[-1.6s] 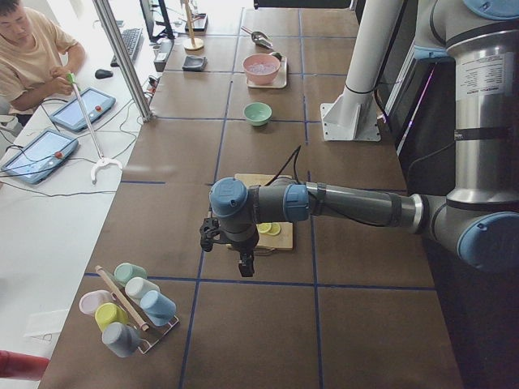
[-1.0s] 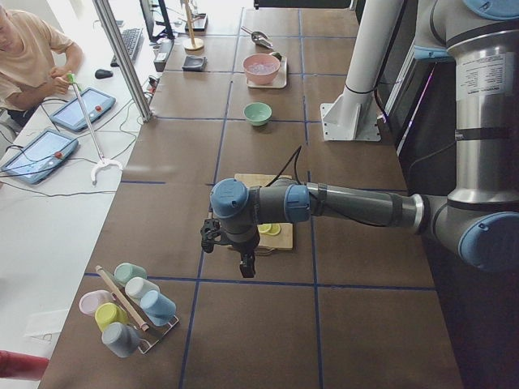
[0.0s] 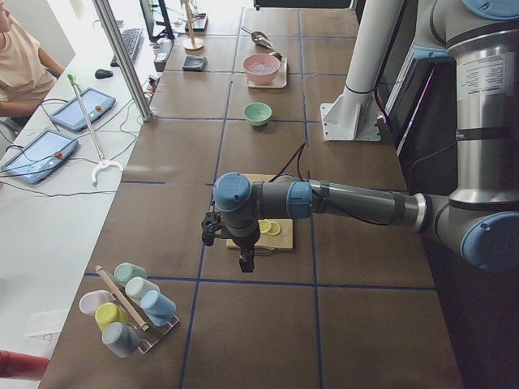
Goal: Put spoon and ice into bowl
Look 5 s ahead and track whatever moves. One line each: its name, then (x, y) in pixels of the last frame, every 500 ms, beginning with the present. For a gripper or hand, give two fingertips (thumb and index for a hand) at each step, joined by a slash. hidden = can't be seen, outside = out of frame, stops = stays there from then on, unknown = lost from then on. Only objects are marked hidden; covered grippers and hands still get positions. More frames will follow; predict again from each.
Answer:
white spoon: hidden hidden hidden (258, 193) (258, 193) (258, 193) (256, 184) (261, 152) (268, 112) stops
robot's left gripper: (252, 269)/(254, 241) (250, 236)/(257, 211) (250, 200)/(260, 182) (253, 198)/(263, 183) (254, 200)/(263, 187) (256, 199)/(261, 192) (257, 191)/(259, 188) (260, 148)/(260, 145) (270, 115)/(269, 113) (269, 110)/(268, 107) (267, 112)/(266, 103)

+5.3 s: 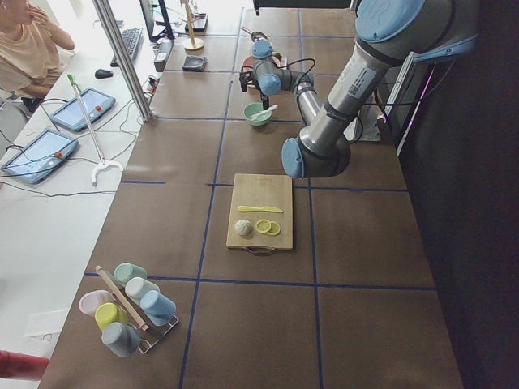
hand on the right: (31, 18)/(26, 10) (34, 19)/(29, 12) (43, 28)/(42, 25) (54, 38)/(56, 40) (64, 48)/(71, 54) (65, 49)/(71, 56) (67, 47)/(73, 52) (71, 37)/(78, 35) (49, 20)/(53, 14) (37, 10)/(38, 2) (37, 10)/(39, 2)
robot's left gripper: (267, 110)/(264, 95) (269, 121)/(267, 105) (271, 142)/(270, 124) stops
robot's right gripper: (259, 17)/(257, 12) (259, 25)/(258, 20) (258, 47)/(260, 41) (260, 64)/(261, 57) (264, 68)/(262, 61) (267, 71)/(264, 64) (266, 71)/(263, 65) (264, 70)/(262, 67) (261, 68)/(260, 66) (261, 82)/(261, 80) (260, 100)/(261, 99)

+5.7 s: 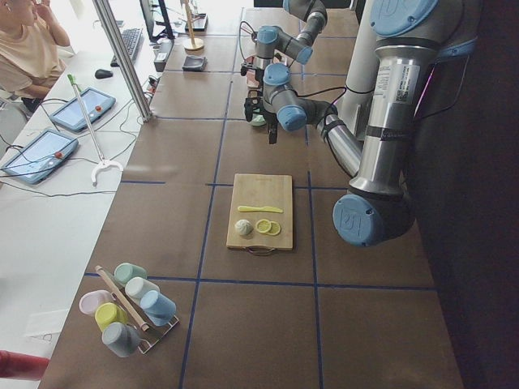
hand on the right: (37, 9)/(40, 2) (40, 9)/(43, 2) (47, 12)/(51, 6) (66, 23)/(72, 20) (84, 33)/(92, 34) (85, 33)/(93, 34) (87, 33)/(94, 34) (88, 33)/(95, 34) (88, 34)/(96, 35) (84, 31)/(91, 31) (84, 32)/(92, 33)
robot's left gripper: (272, 143)/(271, 125) (270, 145)/(269, 126) (268, 167)/(271, 148) (249, 208)/(257, 187) (233, 246)/(241, 220) (238, 255)/(241, 227) (237, 269)/(241, 240) (236, 281)/(239, 251) (240, 288)/(242, 257) stops
robot's right gripper: (259, 108)/(260, 104) (254, 95)/(257, 88) (248, 52)/(251, 47) (254, 27)/(254, 21) (260, 10)/(259, 3) (265, 5)/outside stops

